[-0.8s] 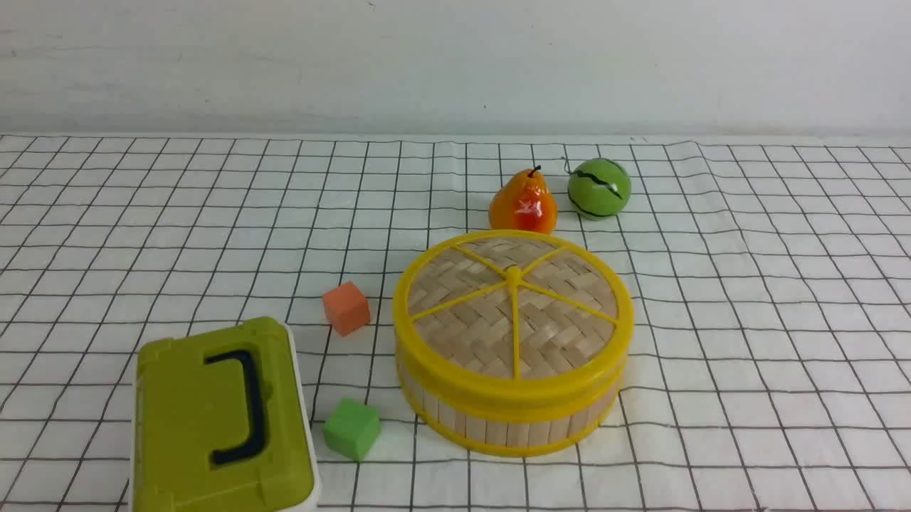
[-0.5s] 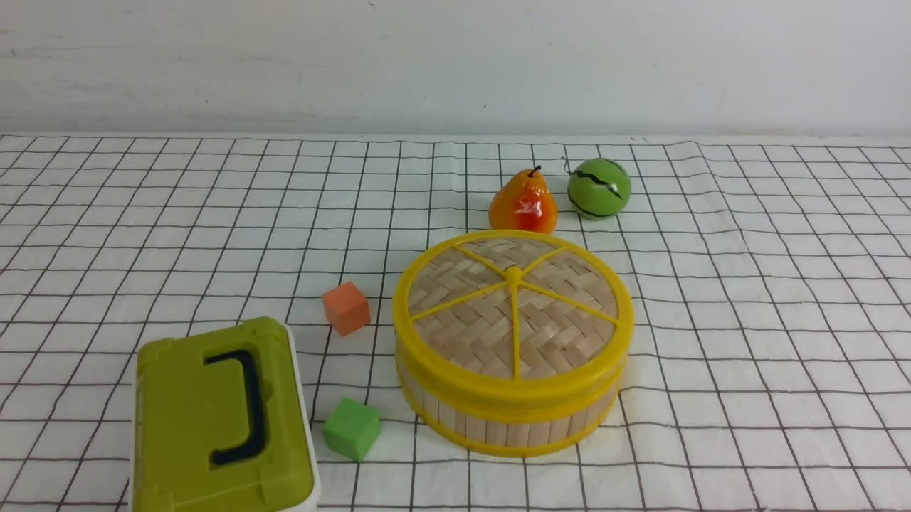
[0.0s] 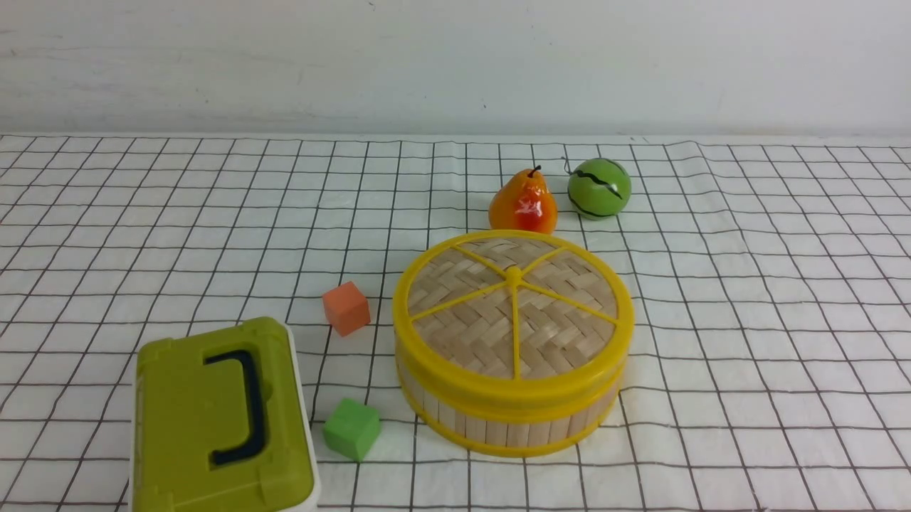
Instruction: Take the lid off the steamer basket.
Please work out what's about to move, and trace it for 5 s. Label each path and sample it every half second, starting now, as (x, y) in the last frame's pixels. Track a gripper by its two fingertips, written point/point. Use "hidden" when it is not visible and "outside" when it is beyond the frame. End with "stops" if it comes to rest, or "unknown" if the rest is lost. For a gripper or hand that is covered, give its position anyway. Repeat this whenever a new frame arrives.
yellow-rimmed woven bamboo steamer lid: (514, 319) (514, 319) (514, 319) (514, 319) (514, 319) (514, 319) (514, 319) (519, 315) (708, 231) (796, 337) (791, 364)
robot's right gripper: outside outside outside outside (785, 283)/(786, 282) (545, 252)/(572, 237) (468, 277)/(511, 258) (484, 270)/(495, 266) (629, 121)/(643, 117) (785, 282)/(800, 281) (776, 313)/(790, 313)

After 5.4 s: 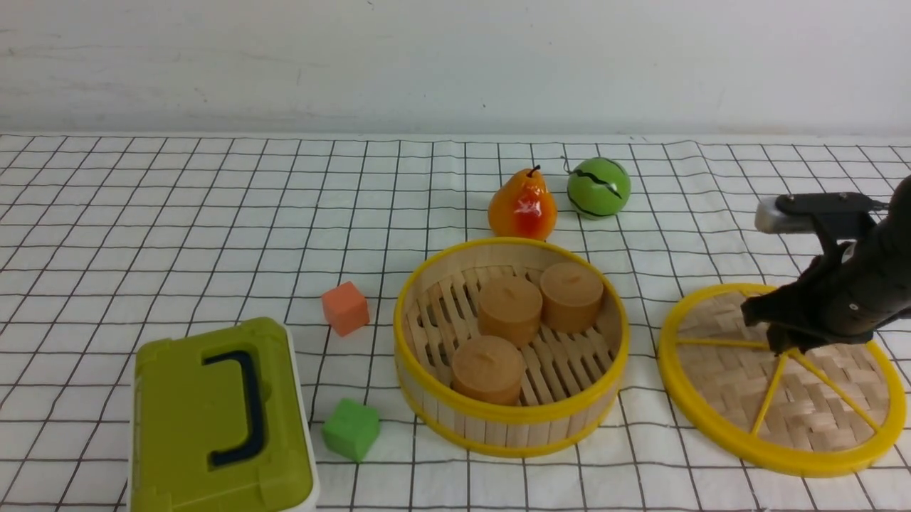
robot's right gripper: (758, 323)/(781, 325) (863, 169)/(875, 169) outside outside outside outside outside outside stops

